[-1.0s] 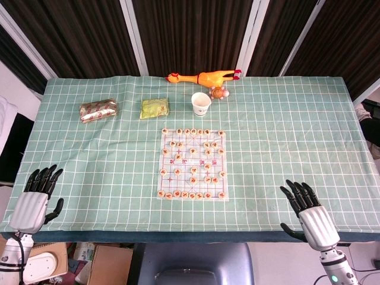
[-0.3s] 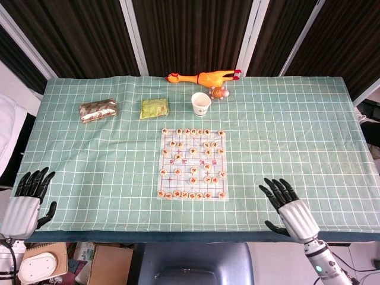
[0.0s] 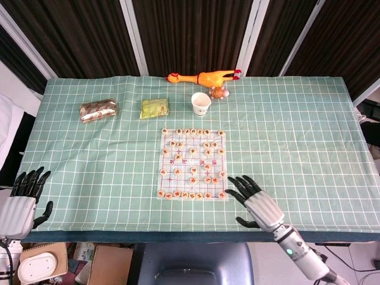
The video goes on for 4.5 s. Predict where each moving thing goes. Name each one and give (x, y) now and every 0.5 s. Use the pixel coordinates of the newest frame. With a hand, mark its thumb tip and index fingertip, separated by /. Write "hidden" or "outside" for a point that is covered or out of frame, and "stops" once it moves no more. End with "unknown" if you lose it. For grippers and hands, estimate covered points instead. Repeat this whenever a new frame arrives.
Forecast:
round wooden xiangqi piece with red character: (169, 195) (169, 195) (169, 195) (169, 195) (169, 195) (170, 188) (175, 177) stops
left robot hand: (51, 201)/(50, 172) (52, 202)/(51, 172) (45, 202)/(41, 172) (43, 202)/(39, 172) (41, 203)/(38, 172) (42, 204)/(39, 173) (42, 204)/(39, 173) (41, 204)/(37, 173) (42, 204)/(39, 173) (49, 203)/(48, 173)
right robot hand: (237, 218)/(226, 191) (188, 205)/(179, 189) (170, 203)/(163, 192) (170, 202)/(165, 192) (169, 201)/(165, 192) (171, 192)/(167, 183) (176, 181)/(173, 173) (176, 182)/(172, 172) (204, 189)/(195, 164) (263, 205)/(259, 172)

